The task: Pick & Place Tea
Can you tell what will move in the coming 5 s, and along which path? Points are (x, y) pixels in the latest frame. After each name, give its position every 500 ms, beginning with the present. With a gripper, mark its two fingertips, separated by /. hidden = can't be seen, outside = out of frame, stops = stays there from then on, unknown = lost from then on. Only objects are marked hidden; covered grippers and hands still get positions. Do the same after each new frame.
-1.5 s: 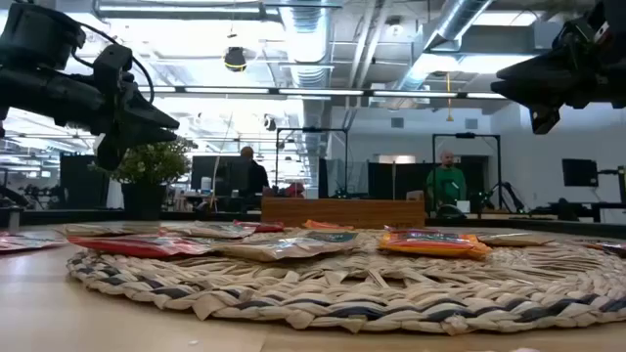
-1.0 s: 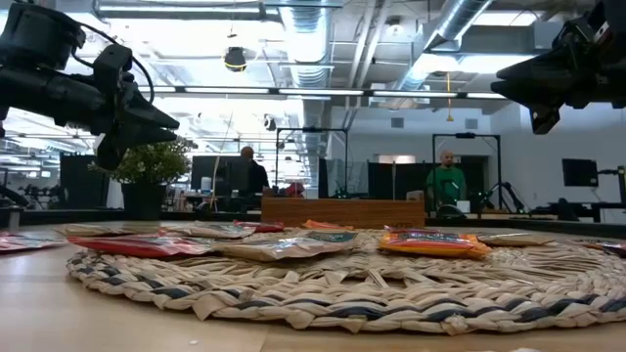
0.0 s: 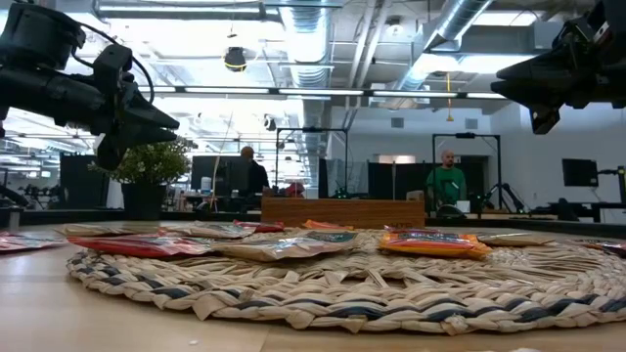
robot's right gripper: (495, 80)/(490, 90) (495, 80)/(490, 90) (495, 79)/(490, 89) (494, 58)/(489, 70) (493, 47)/(490, 59) (492, 57)/(492, 66) (531, 131)/(531, 135) (537, 167)/(537, 167) (504, 185)/(504, 186) (488, 195)/(489, 199) (482, 208)/(493, 215)

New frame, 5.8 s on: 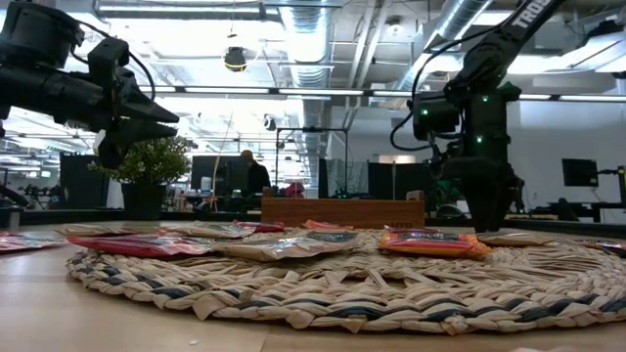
peach-orange tea packet: (492, 234) (493, 234) (494, 234) (494, 234) (494, 234) (496, 233) (496, 233) (484, 231) stops
robot's right gripper: (482, 236)/(493, 236) (486, 241)/(495, 238) (495, 241)/(508, 233) (481, 217)/(492, 212) (495, 232)/(495, 226) (501, 242)/(503, 236) (500, 241)/(500, 238) (495, 237)/(496, 235) (476, 223)/(481, 220) (476, 231)/(481, 228) (482, 240)/(487, 236)

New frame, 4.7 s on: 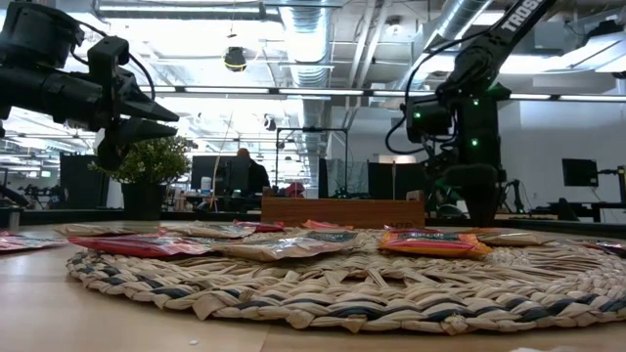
peach-orange tea packet: (484, 232) (484, 232) (484, 232) (492, 225) (450, 193) (396, 154) (388, 165) (385, 182) (385, 186) (385, 193) (385, 203)
robot's right gripper: (482, 239)/(487, 235) (482, 240)/(487, 237) (484, 239)/(486, 239) (491, 227)/(491, 227) (454, 161)/(454, 161) (398, 146)/(398, 146) (387, 162)/(387, 162) (389, 174)/(389, 174) (389, 177)/(389, 177) (386, 178)/(391, 176) (387, 165)/(394, 162)

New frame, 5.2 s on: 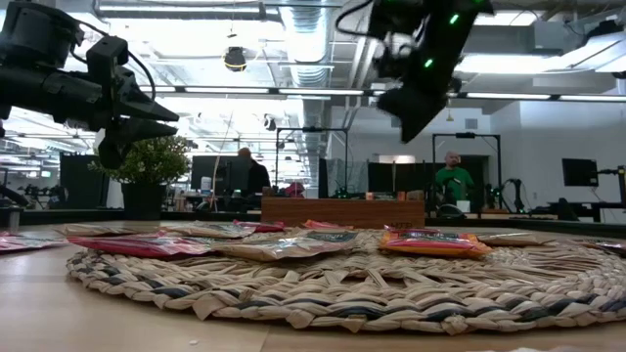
peach-orange tea packet: (614, 247) (614, 247) (614, 247) (614, 247) (614, 247) (614, 247) (614, 246) (600, 241) (562, 219) (468, 141) (420, 116)
robot's right gripper: (406, 142)/(411, 138) (518, 135)/(516, 136) (564, 168)/(553, 170) (607, 205)/(585, 203) (603, 227)/(584, 223) (594, 230)/(577, 226) (611, 248)/(597, 242) (617, 249)/(616, 249) (571, 210)/(571, 210) (478, 118)/(478, 118) (429, 98)/(429, 98)

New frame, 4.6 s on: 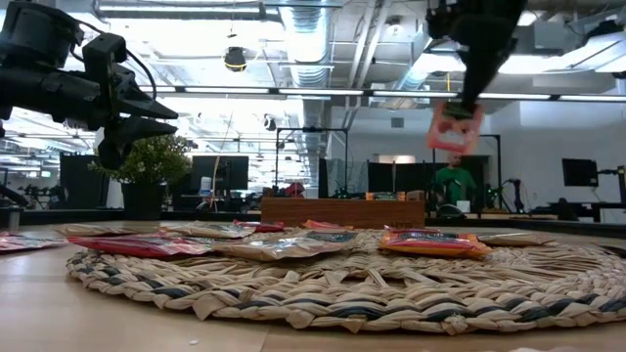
peach-orange tea packet: (455, 128) (412, 112) (395, 147) (383, 173) (388, 179) (391, 182) (391, 187) (390, 198) (389, 207) stops
robot's right gripper: (465, 109)/(465, 109) (423, 97)/(423, 97) (403, 130)/(403, 130) (388, 158)/(388, 158) (398, 162)/(398, 162) (395, 163)/(395, 163) (400, 174)/(400, 174) (398, 175)/(398, 175) (400, 175)/(395, 173) (424, 150)/(418, 149) (486, 103)/(475, 111)

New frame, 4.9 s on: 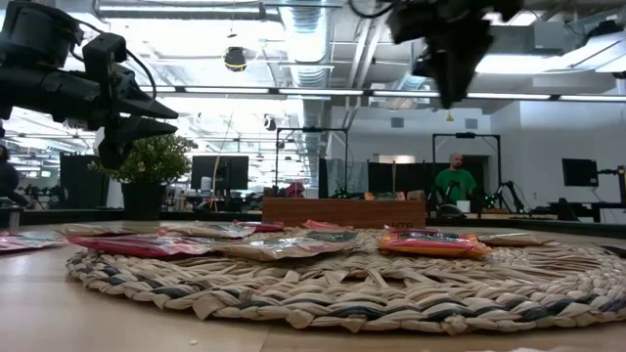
robot's right gripper: (460, 102)/(450, 109) (568, 106)/(547, 117) outside/(599, 126) outside/(609, 157) outside/(580, 158) (484, 109)/(451, 135) (410, 138)/(394, 159) (418, 190)/(410, 200) (429, 229)/(420, 229) (433, 245)/(425, 242) (430, 245)/(427, 244)

